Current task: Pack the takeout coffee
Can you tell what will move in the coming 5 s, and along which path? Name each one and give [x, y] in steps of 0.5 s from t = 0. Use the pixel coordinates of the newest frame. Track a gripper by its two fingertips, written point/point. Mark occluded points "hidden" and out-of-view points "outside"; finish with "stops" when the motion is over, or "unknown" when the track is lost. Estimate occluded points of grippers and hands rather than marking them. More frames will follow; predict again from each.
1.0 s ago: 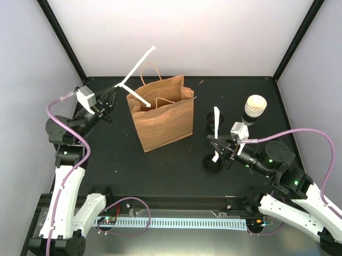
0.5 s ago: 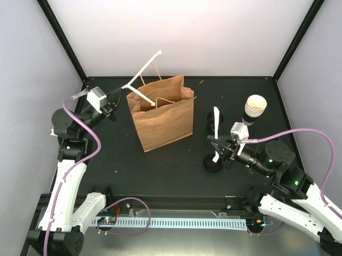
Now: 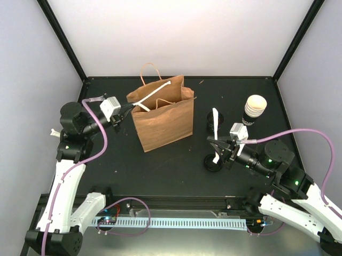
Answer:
white paper-wrapped straw: [216, 135] [213, 137] [195, 132] [188, 131] [187, 135] [186, 137] [186, 137] [173, 136] [134, 135] hidden hidden
left gripper: [134, 103]/[136, 106] [120, 82]/[137, 100] [154, 105]/[160, 123] [174, 110]/[177, 122] [177, 109]/[179, 116] [180, 109]/[182, 117] [179, 110]/[183, 119] [169, 115]/[170, 117] [120, 116]/[122, 118] [88, 121]/[90, 123] [71, 121]/[74, 122]
right gripper: [207, 138]/[209, 142] [204, 139]/[206, 143] [187, 136]/[190, 140] [181, 136]/[184, 140] [180, 139]/[183, 142] [180, 140]/[183, 144] [180, 140]/[182, 144] [187, 133]/[181, 147] [202, 132]/[193, 149] [207, 133]/[198, 152] [210, 135]/[201, 154]

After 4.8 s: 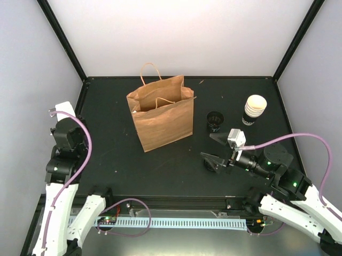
left gripper: [71, 124]/[73, 125] [72, 117]/[75, 118] [70, 118]/[74, 119] [63, 119]/[77, 115] [54, 115]/[83, 105] [71, 105]/[96, 104] [96, 115]/[113, 118] [115, 123]/[127, 129] [103, 120]/[119, 123] [99, 121]/[118, 122] [97, 120]/[120, 120]
right gripper: [209, 134]/[200, 154] [212, 135]/[203, 155] [211, 135]/[201, 155] [210, 135]/[201, 155] [208, 135]/[198, 154] [205, 133]/[196, 150] [215, 128]/[211, 143] [225, 124]/[224, 137] [230, 123]/[228, 137] [237, 120]/[233, 131] [239, 120]/[235, 131]

